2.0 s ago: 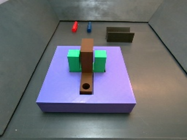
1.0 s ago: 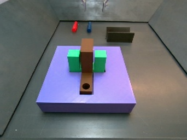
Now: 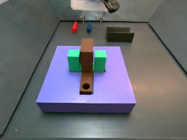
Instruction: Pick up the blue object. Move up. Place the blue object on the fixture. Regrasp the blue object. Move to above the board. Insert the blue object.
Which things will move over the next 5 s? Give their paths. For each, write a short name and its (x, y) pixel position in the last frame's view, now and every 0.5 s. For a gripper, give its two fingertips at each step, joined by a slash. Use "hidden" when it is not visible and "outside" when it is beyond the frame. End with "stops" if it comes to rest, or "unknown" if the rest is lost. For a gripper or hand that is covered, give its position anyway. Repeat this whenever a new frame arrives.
blue peg: (89, 27) (89, 27) (89, 27) (89, 27) (90, 27) (90, 26) (89, 25) (90, 20) (89, 16) (94, 17) (103, 13)
gripper: (100, 24)/(84, 23) (99, 28)/(84, 27) (98, 30)/(83, 29) (98, 31)/(83, 30) (93, 30)/(86, 30) (93, 30)/(86, 29) (93, 28)/(86, 28) (93, 22)/(86, 22) (93, 19)/(86, 19) (98, 19)/(91, 19) (107, 14)/(99, 14)

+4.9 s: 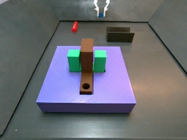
blue peg: (101, 15) (109, 8) (116, 15) (121, 22) (119, 29) stops
gripper: (104, 16)/(97, 16) (114, 7)/(105, 7) (121, 14)/(112, 15) (126, 23)/(117, 23) (124, 29)/(115, 30) (123, 30)/(115, 30) (124, 29)/(115, 30) (129, 29)/(110, 30) (130, 25)/(111, 25) (134, 18)/(114, 16) (134, 16)/(116, 13)

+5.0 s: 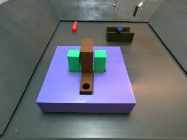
blue peg: (119, 30) (119, 30) (119, 30) (119, 30) (119, 30) (119, 30) (119, 30) (119, 29) (119, 29) (119, 29) (122, 19)
gripper: (134, 16)/(116, 13) (138, 12)/(118, 10) (136, 16)/(116, 13) (133, 17)/(113, 17) (131, 22)/(112, 21) (129, 29)/(111, 28) (128, 31)/(111, 30) (123, 30)/(115, 30) (123, 30)/(115, 30) (123, 30)/(115, 29) (125, 24)/(117, 23)

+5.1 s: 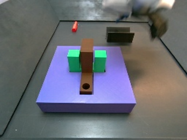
blue peg: (123, 17) hidden hidden hidden hidden hidden (88, 4) (86, 23) (87, 45) (88, 57) (88, 63)
gripper: (127, 16)/(118, 15) outside outside outside outside outside outside (101, 5)/(73, 3) (97, 40)/(76, 39) (97, 54)/(78, 53) (99, 62)/(80, 62)

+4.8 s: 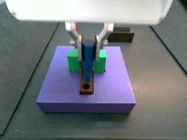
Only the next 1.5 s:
blue peg: (88, 61) (87, 66) (86, 70) (88, 74)
gripper: (98, 58)/(78, 57) (100, 66)/(82, 66) (94, 66)/(76, 66) (97, 74)/(80, 74)

